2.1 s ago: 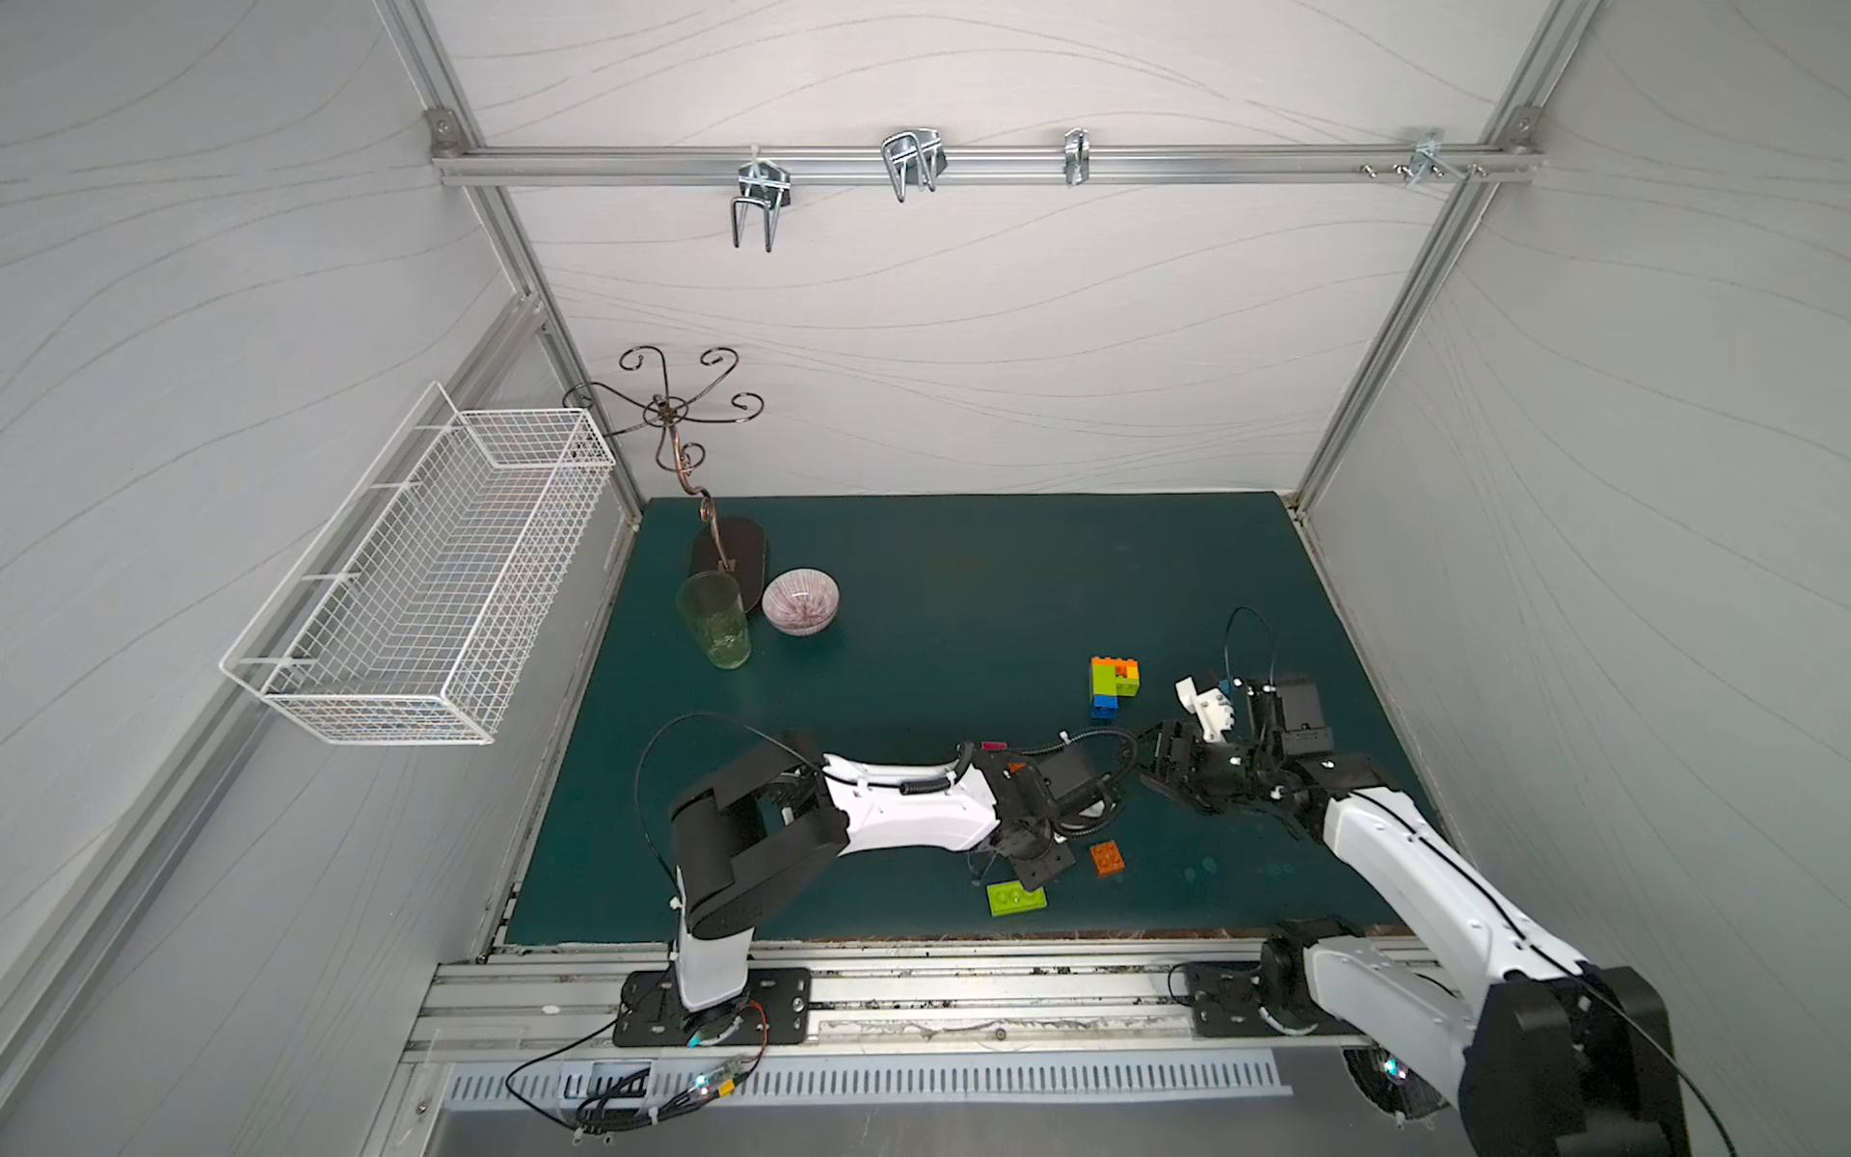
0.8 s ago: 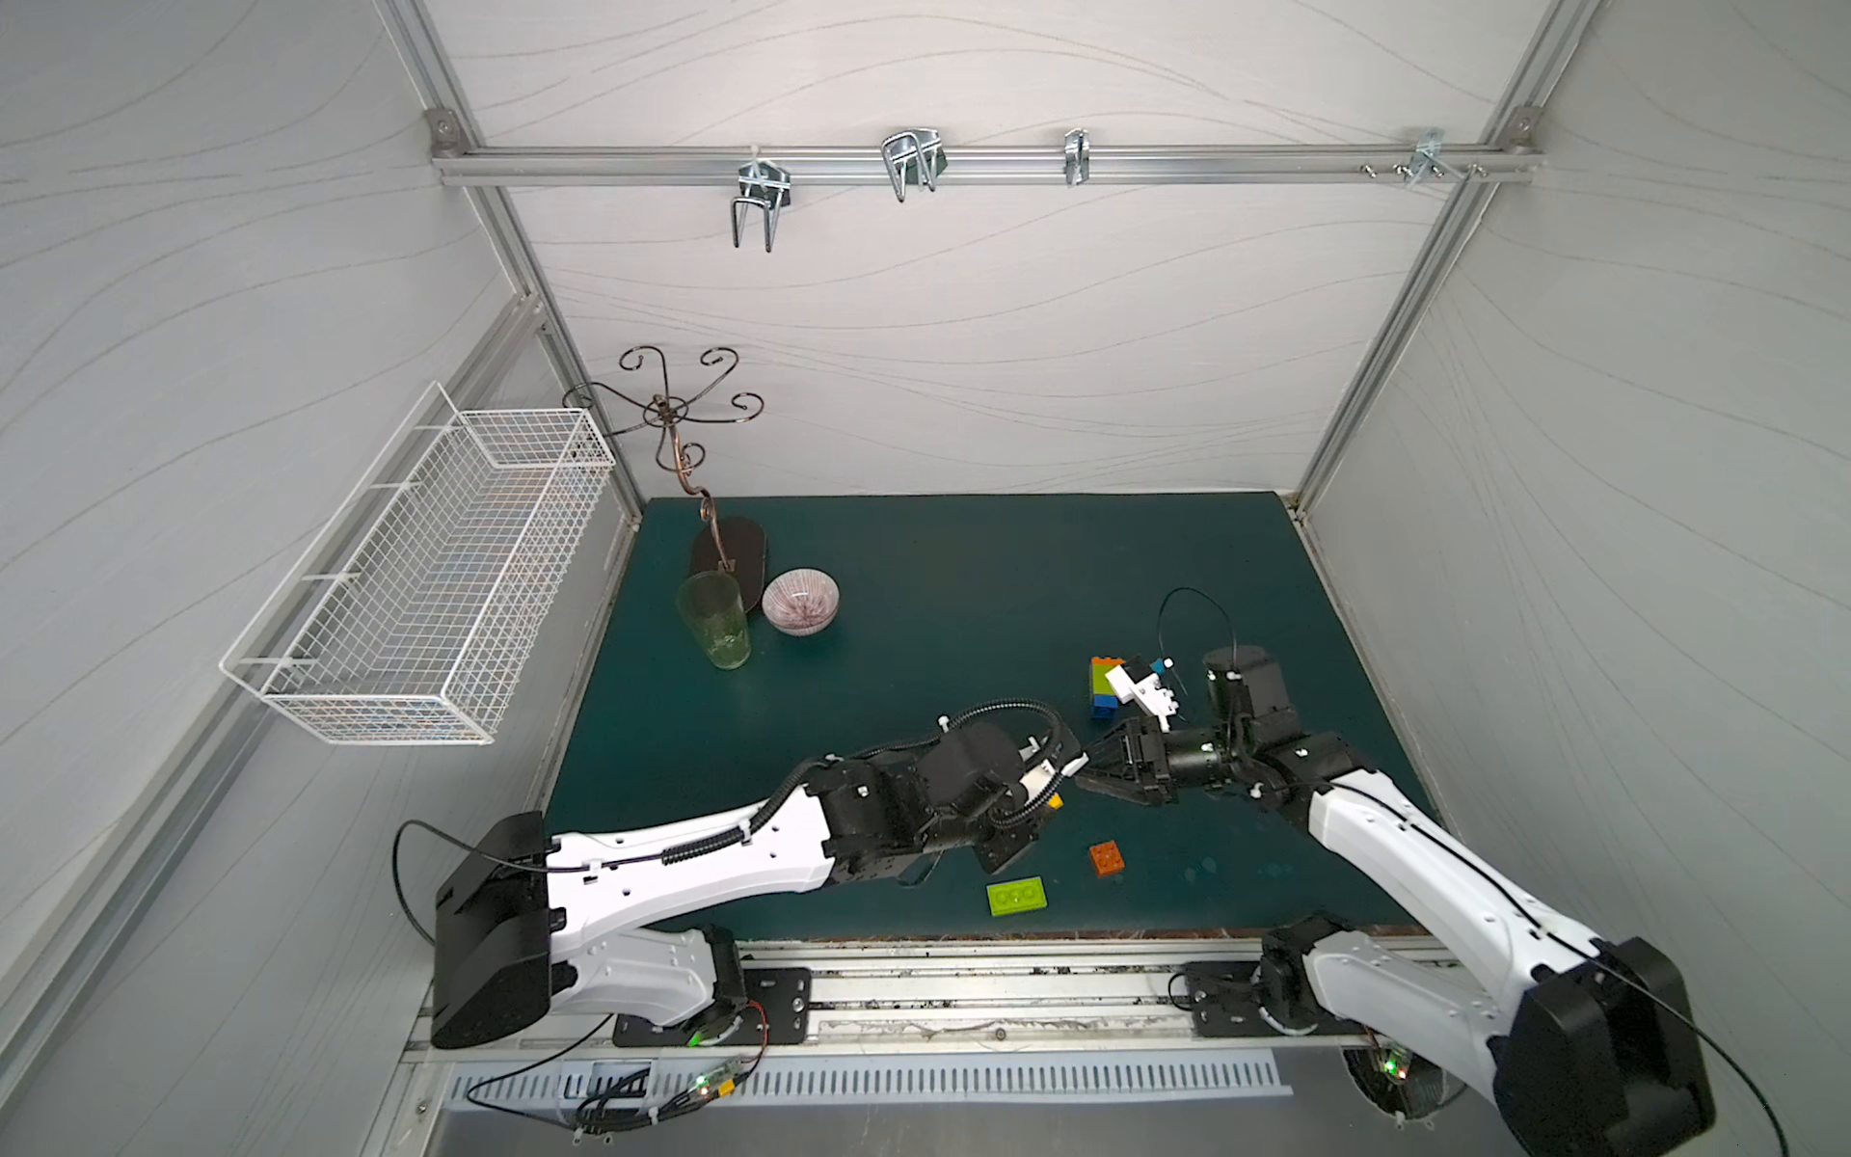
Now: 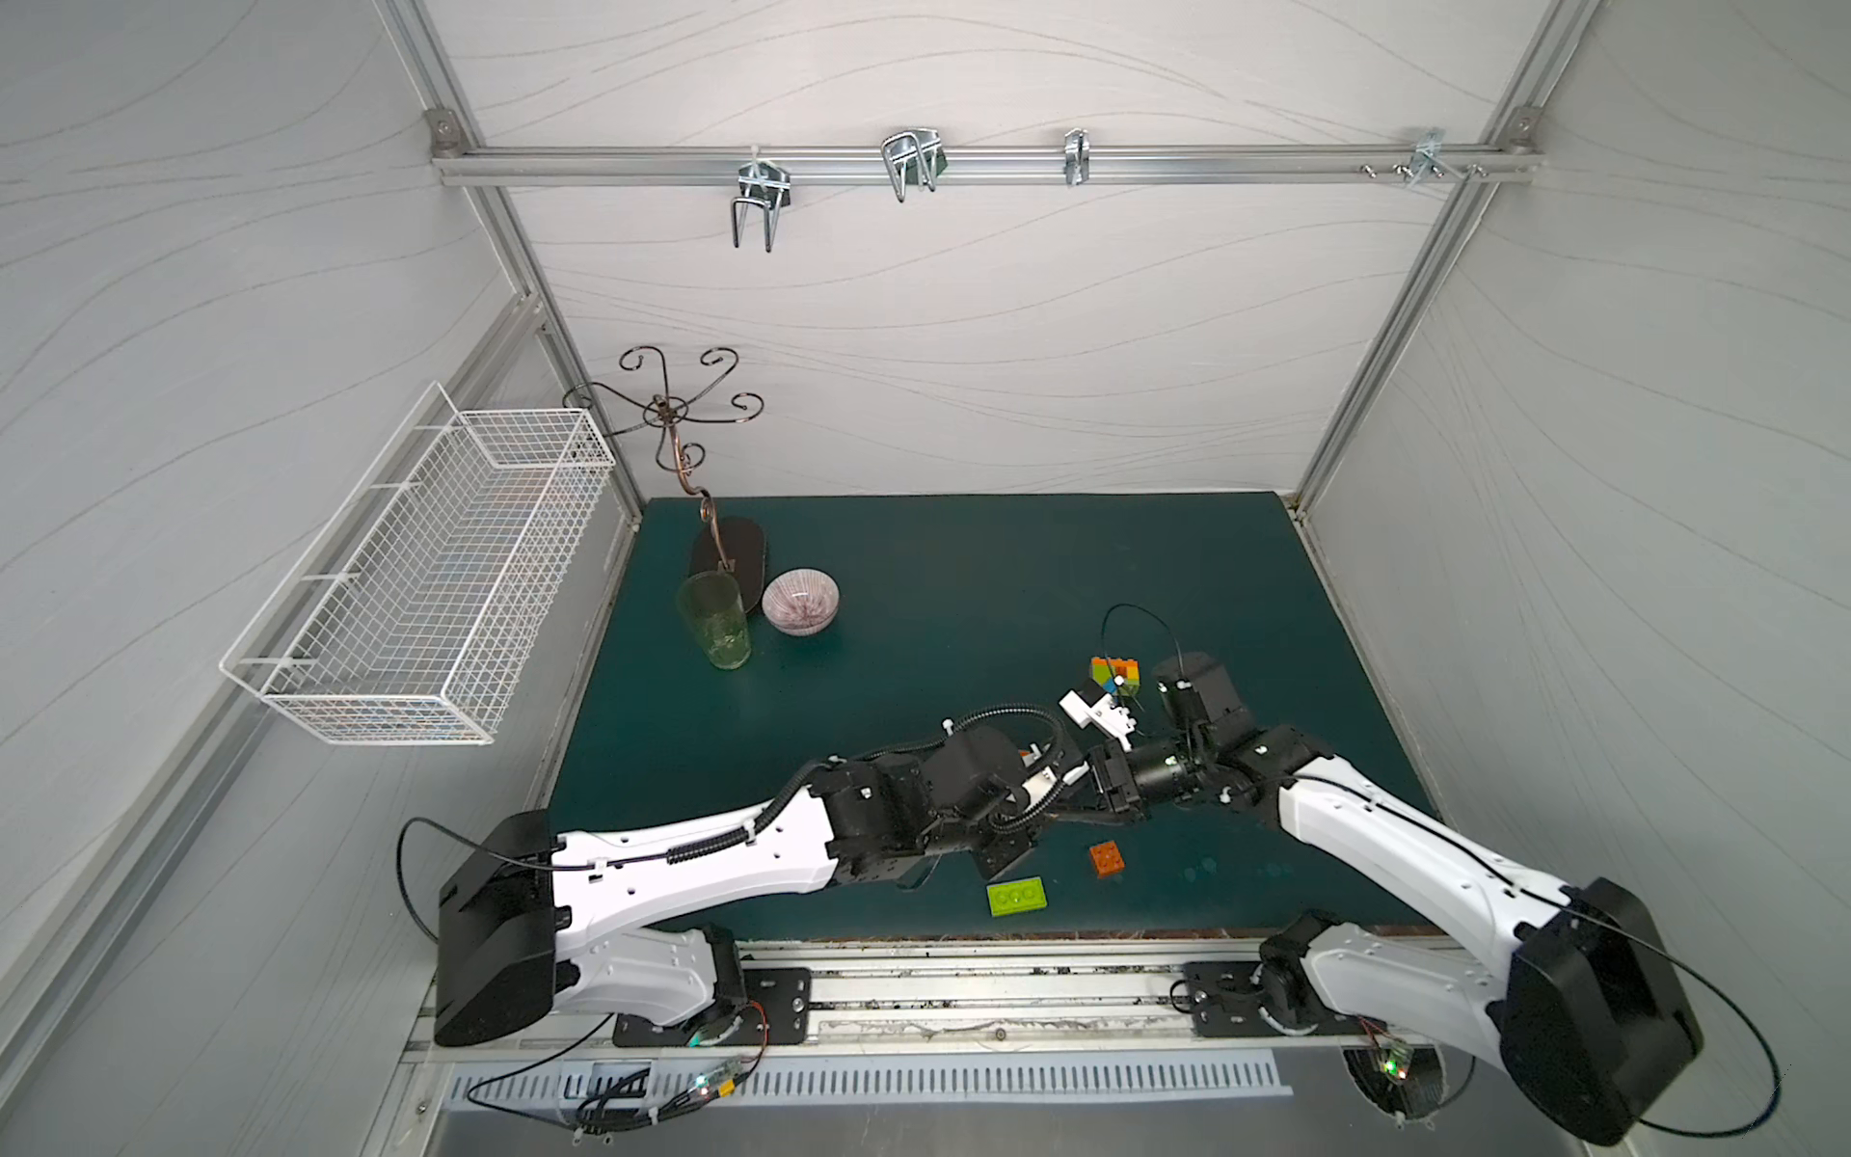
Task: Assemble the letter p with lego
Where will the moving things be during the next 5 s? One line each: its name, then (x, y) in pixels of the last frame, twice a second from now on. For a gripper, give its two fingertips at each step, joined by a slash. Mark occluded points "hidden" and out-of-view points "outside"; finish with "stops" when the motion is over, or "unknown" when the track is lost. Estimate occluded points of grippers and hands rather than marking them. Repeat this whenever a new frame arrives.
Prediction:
left gripper: (1047, 810)/(1047, 787) (1037, 819)/(1033, 790) (1012, 804)/(1010, 770) (991, 768)/(997, 733) (1016, 775)/(1021, 747) (1004, 774)/(1007, 745) (944, 767)/(944, 727) (925, 758)/(924, 717) (918, 752)/(914, 712) (921, 752)/(915, 712) (931, 761)/(926, 721)
right gripper: (1053, 807)/(1050, 787) (1053, 807)/(1050, 787) (1063, 801)/(1060, 781) (1085, 790)/(1082, 769) (1085, 789)/(1083, 768) (1080, 784)/(1077, 763) (1045, 772)/(1041, 749) (1033, 772)/(1027, 749) stops

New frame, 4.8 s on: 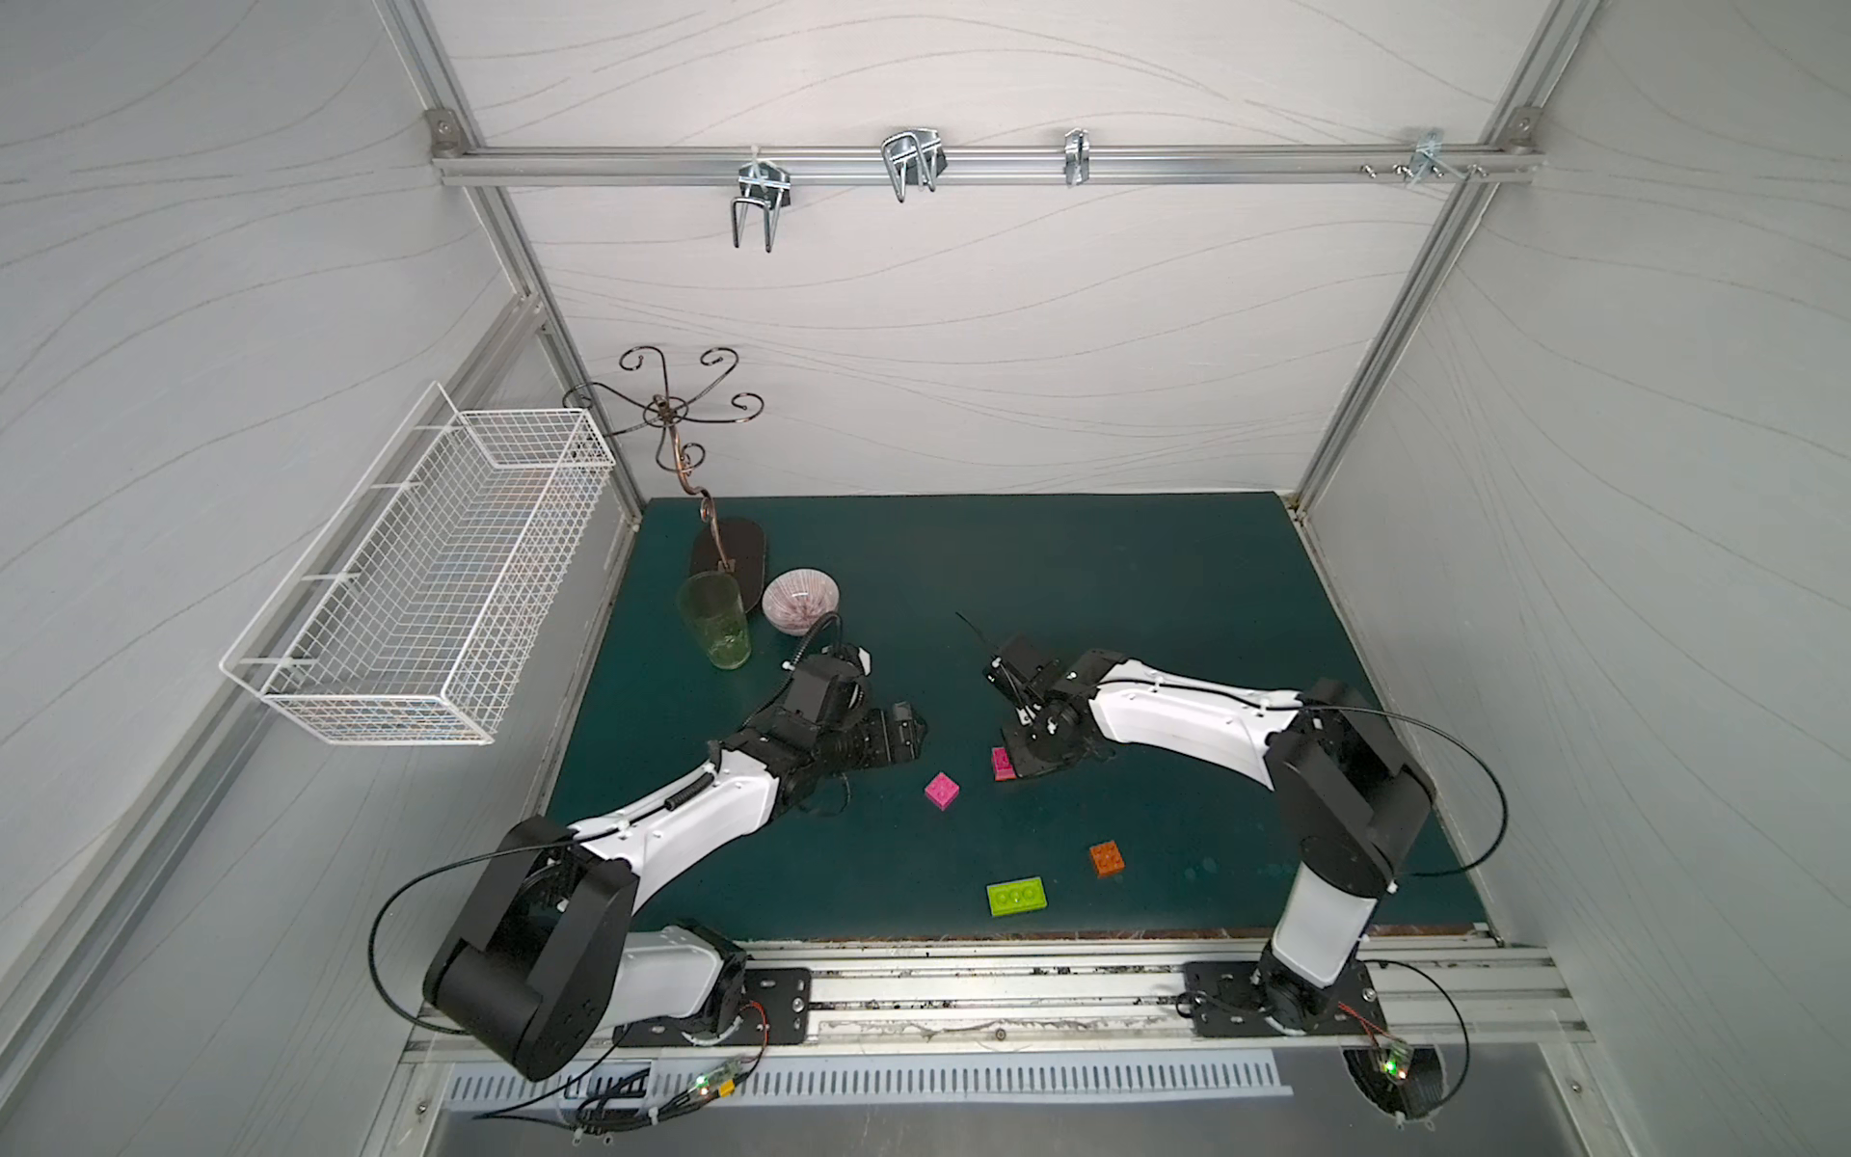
left gripper: (923, 752)/(917, 712) (943, 775)/(940, 735) (963, 784)/(963, 743) (983, 790)/(986, 752) (983, 790)/(986, 752) (983, 790)/(986, 752) (983, 790)/(986, 752) (983, 790)/(986, 752) (989, 781)/(992, 743) stops

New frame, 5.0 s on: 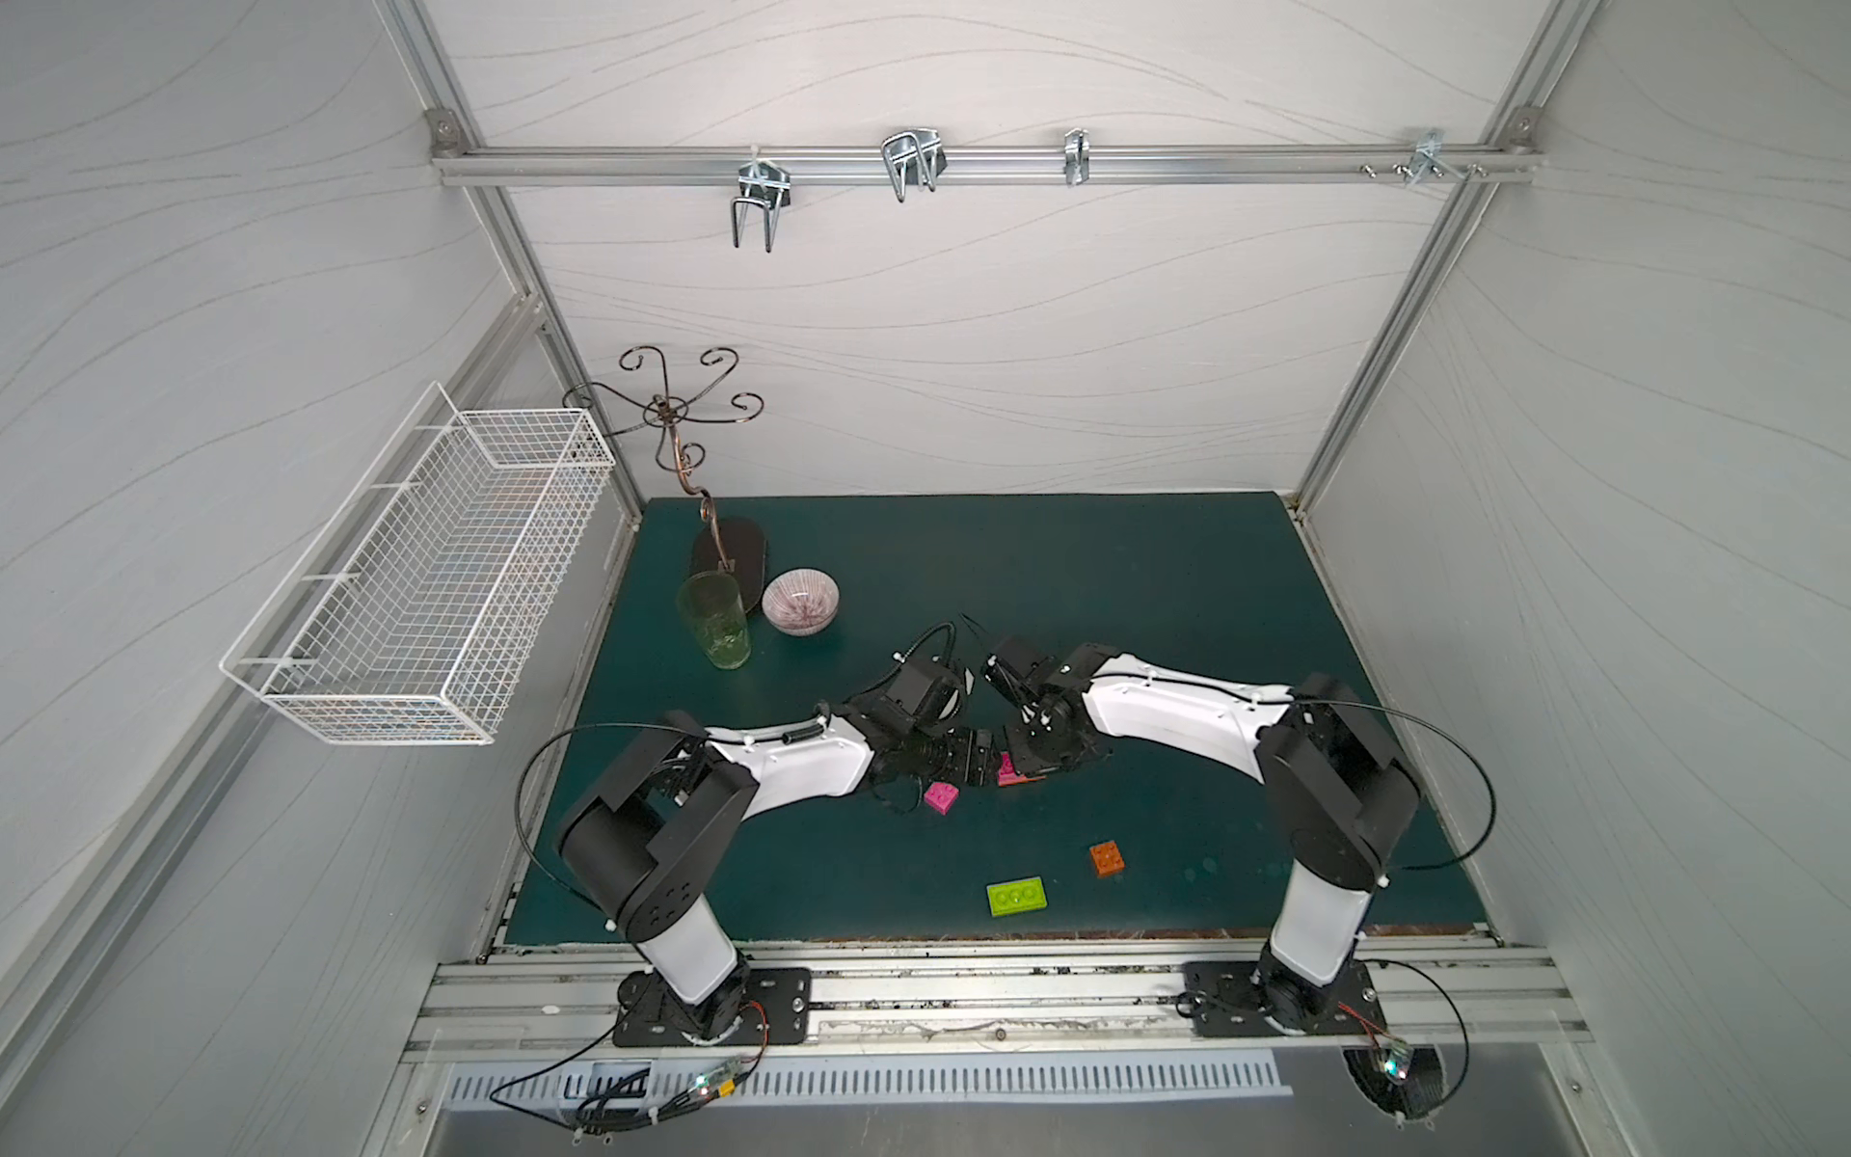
long lime green brick: (1015, 897) (1015, 897) hidden hidden hidden hidden (1004, 778) (1020, 769) stops
left gripper: (998, 778)/(1001, 743) (981, 778)/(982, 739) (953, 788)/(952, 747) (916, 804)/(913, 763) (902, 807)/(897, 765) (893, 807)/(885, 764) (888, 807)/(879, 764) (890, 800)/(882, 759) (884, 792)/(875, 749) stops
right gripper: (1032, 772)/(1027, 749) (1045, 783)/(1039, 747) (1037, 833)/(1036, 794) (1016, 910)/(1024, 872) (1015, 909)/(1024, 874) (1020, 885)/(1029, 855) (1009, 798)/(1015, 767) (1028, 782)/(1027, 755) stops

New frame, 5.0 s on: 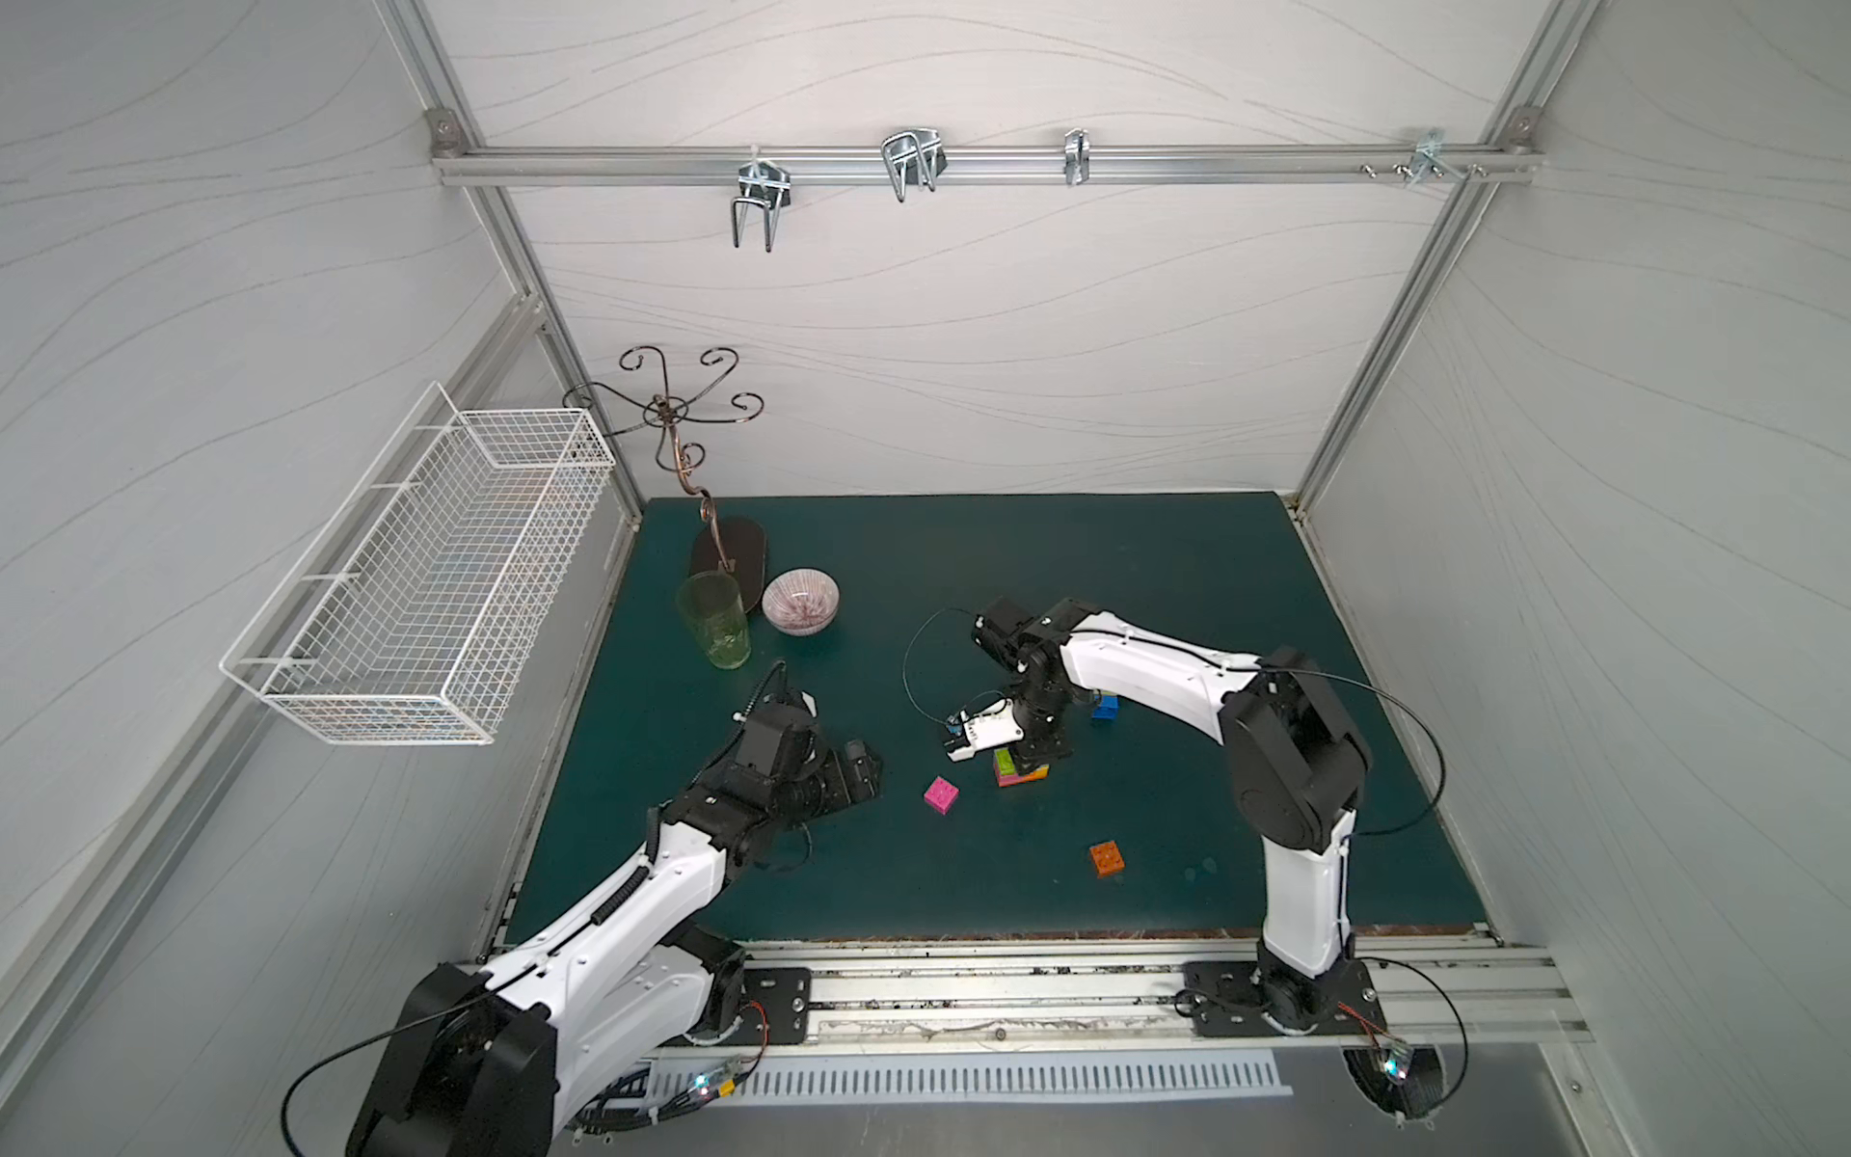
small pink brick: (940, 793) (940, 793) (940, 793) (940, 793) (940, 793) hidden hidden hidden (1002, 744) (1009, 722) (1009, 719)
left gripper: (879, 790)/(868, 746) (879, 790)/(868, 746) (879, 790)/(868, 746) (885, 793)/(873, 749) (920, 804)/(917, 761) (950, 812)/(961, 777) (946, 805)/(954, 782) (965, 790)/(976, 766) (997, 755)/(1012, 724) (1006, 737)/(1018, 702) (1006, 735)/(1018, 701)
right gripper: (1030, 769)/(1027, 746) (1027, 769)/(1024, 746) (1030, 775)/(1027, 749) (1030, 767)/(1032, 738) (1059, 761)/(1044, 726) (1095, 753)/(1083, 718) (1101, 757)/(1089, 724) (1081, 774)/(1075, 735) (1018, 792)/(1037, 743) (1011, 756)/(1026, 717) (1006, 743)/(1016, 709)

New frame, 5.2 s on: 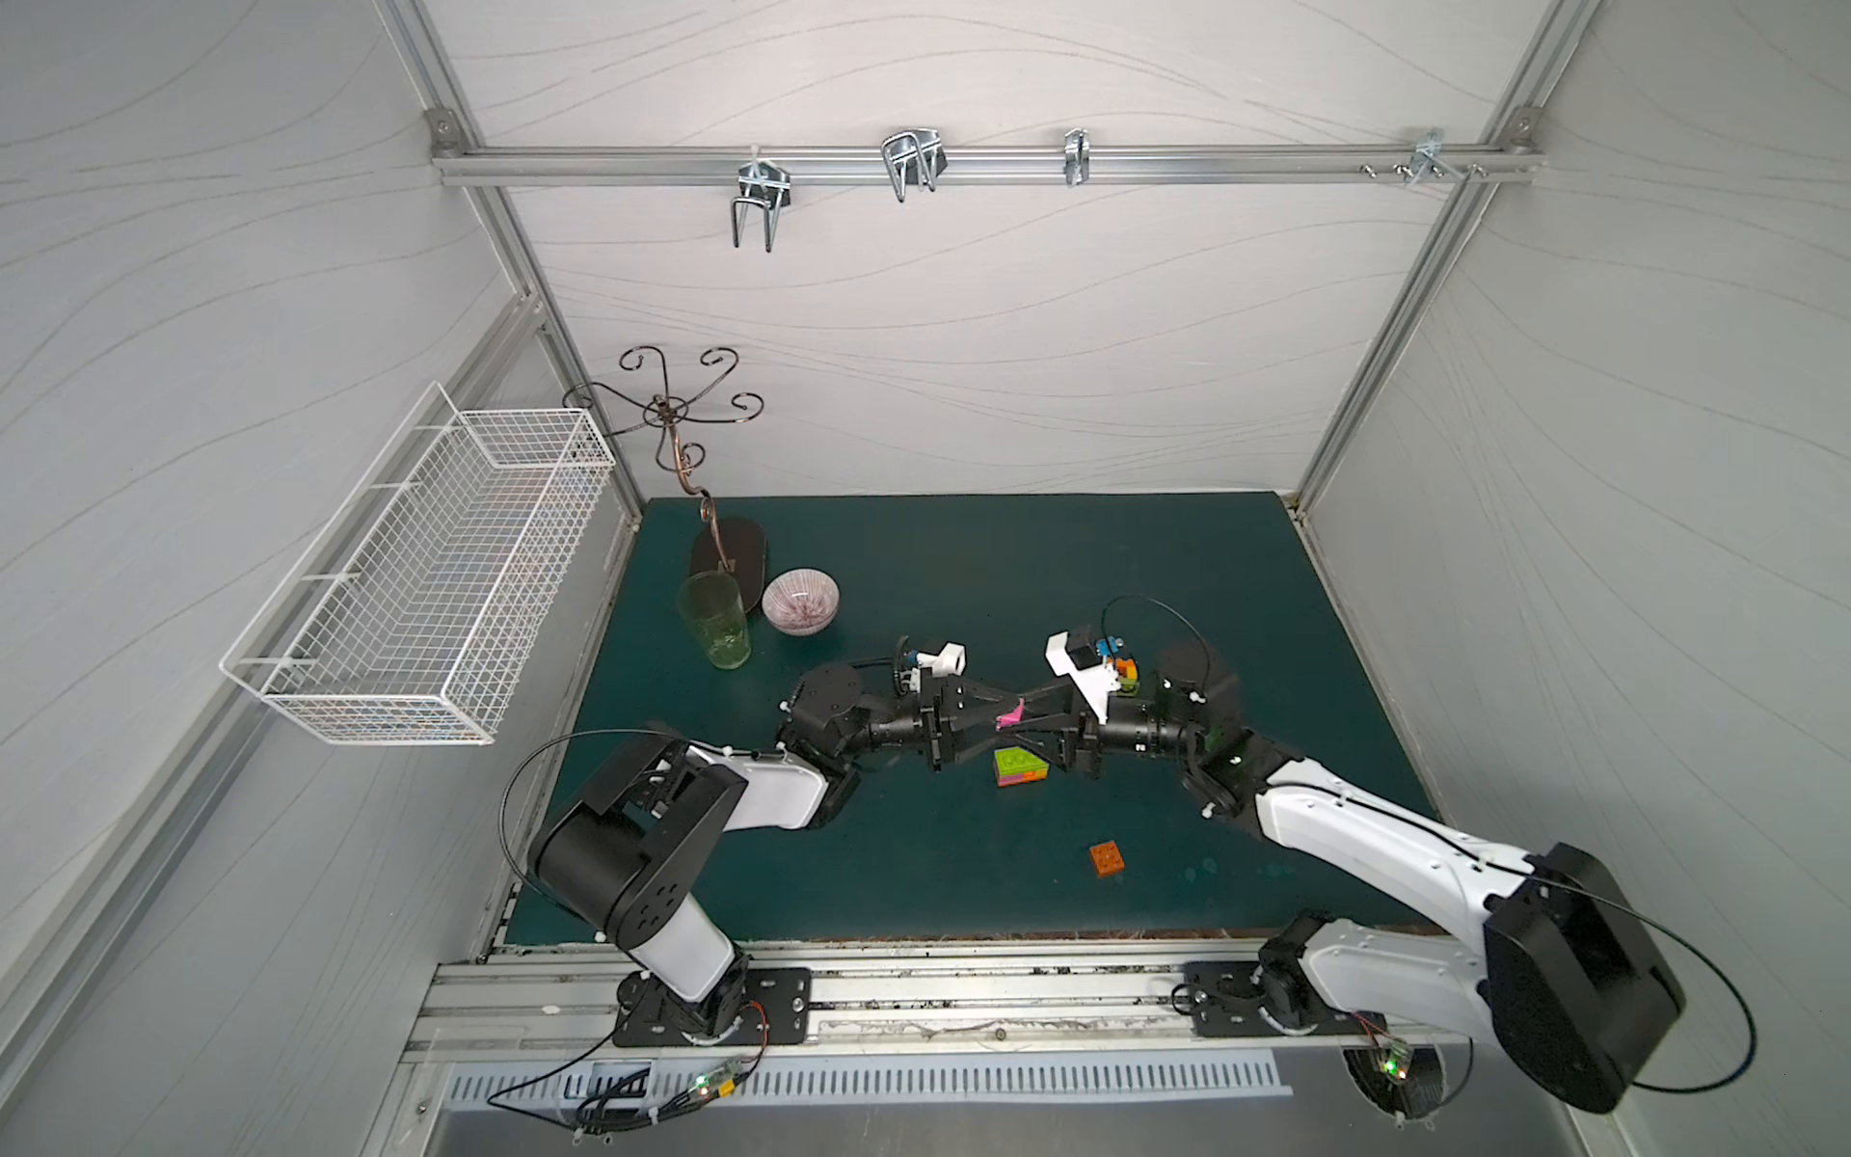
left gripper: (1006, 735)/(1018, 700) (1001, 740)/(1015, 697) (888, 717)/(917, 665) (882, 721)/(900, 684) (874, 727)/(885, 697) stops
right gripper: (1004, 738)/(1012, 706) (1001, 729)/(1009, 706) (1001, 729)/(1006, 703) (1021, 760)/(1019, 734) (1023, 771)/(1019, 746) stops

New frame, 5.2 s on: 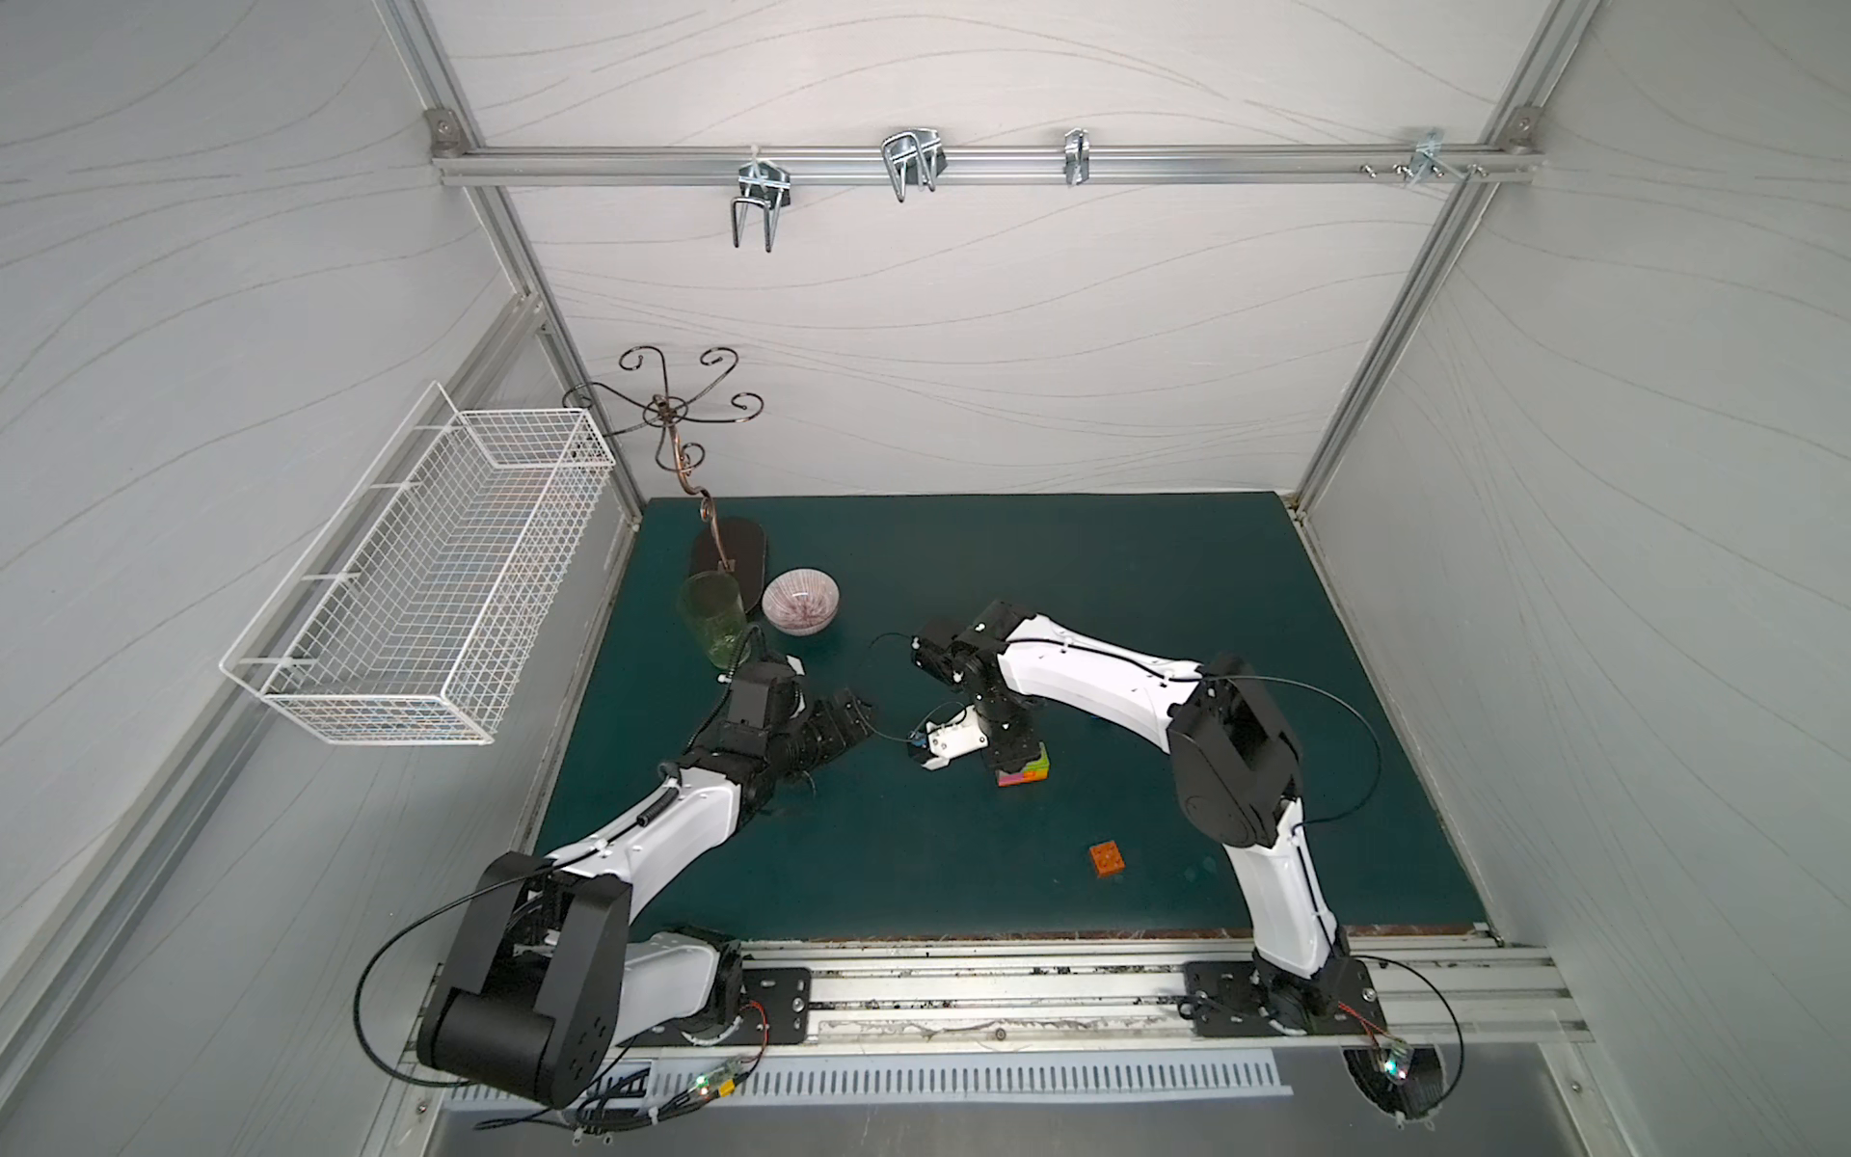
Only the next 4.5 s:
small orange brick: (1108, 859) (1108, 859) (1108, 859) (1108, 859) (1108, 859) hidden hidden (1105, 793) (1098, 754) (1094, 730)
left gripper: (871, 729)/(871, 700) (871, 729)/(871, 700) (871, 729)/(870, 700) (877, 738)/(874, 705) (926, 783)/(925, 743) (945, 808)/(945, 764) (939, 814)/(939, 771) (967, 824)/(975, 781) (1005, 821)/(1031, 778) (1030, 814)/(1068, 779)
right gripper: (1009, 769)/(1006, 746) (1009, 769)/(1006, 746) (1004, 787)/(1001, 752) (1015, 795)/(1012, 760) (1080, 833)/(1077, 796) (1107, 856)/(1104, 823) (1101, 868)/(1098, 842) (1103, 818)/(1100, 795) (1101, 758)/(1093, 735) (1097, 733)/(1088, 708)

